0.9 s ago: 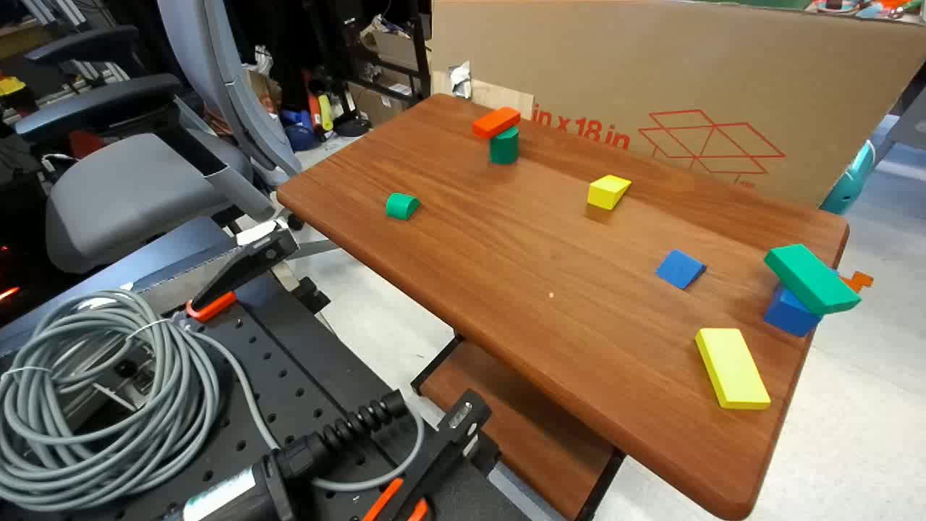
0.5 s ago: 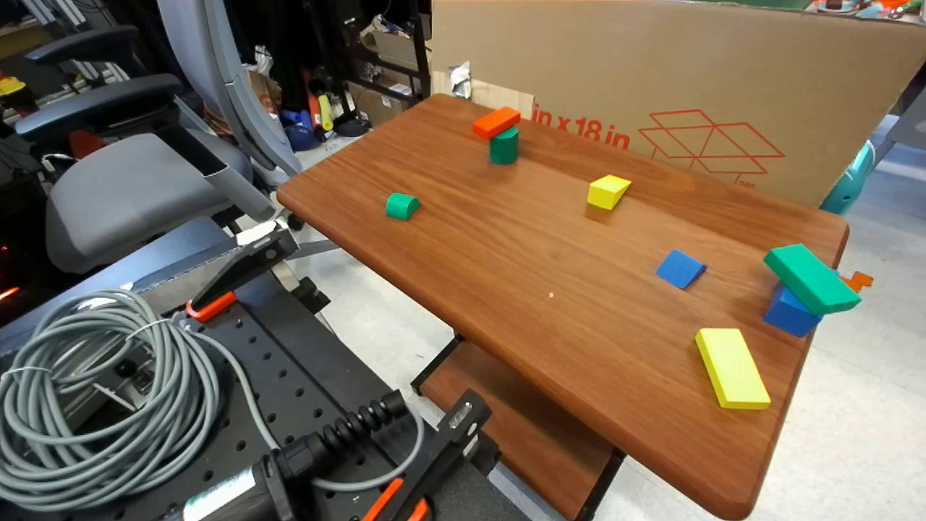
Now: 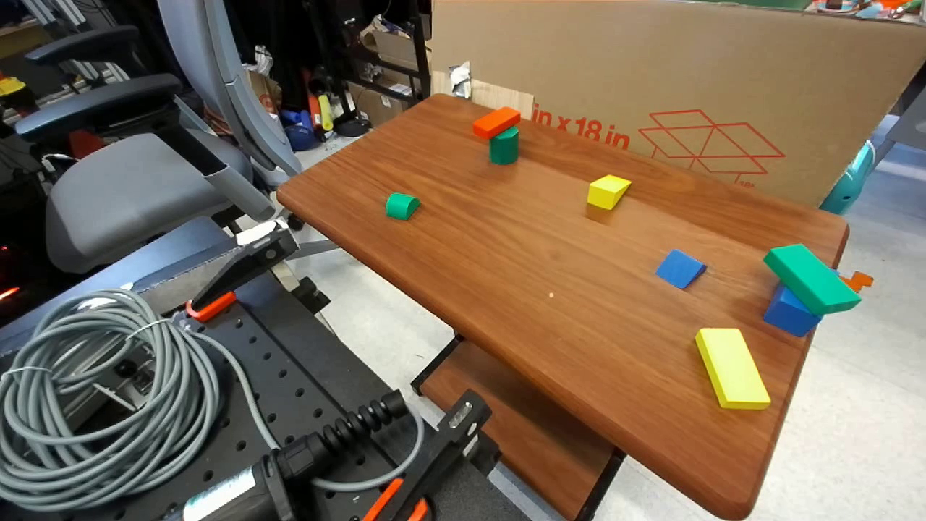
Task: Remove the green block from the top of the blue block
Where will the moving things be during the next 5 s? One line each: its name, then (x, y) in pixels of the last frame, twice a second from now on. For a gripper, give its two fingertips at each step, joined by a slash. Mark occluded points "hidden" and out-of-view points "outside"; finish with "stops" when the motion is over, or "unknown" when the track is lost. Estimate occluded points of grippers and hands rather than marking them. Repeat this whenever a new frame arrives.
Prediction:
gripper: outside outside outside outside outside outside outside/(840, 83) outside/(814, 170) (921, 234)/(782, 239) (894, 273)/(768, 276) (851, 289)/(778, 291)

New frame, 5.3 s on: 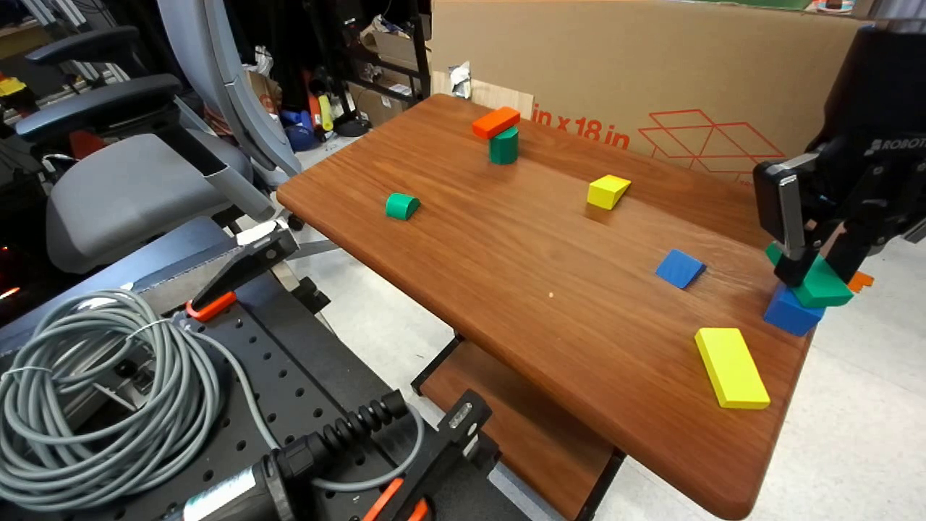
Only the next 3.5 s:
green rectangular block: (809, 274) (759, 217) (699, 197) (627, 237) (584, 266) (582, 276) (581, 286) (580, 291)
gripper: (829, 282)/(790, 284) (805, 213)/(769, 219) (711, 199)/(680, 205) (639, 240)/(610, 247) (593, 276)/(564, 284) (627, 270)/(562, 288) (618, 147)/(514, 151) outside

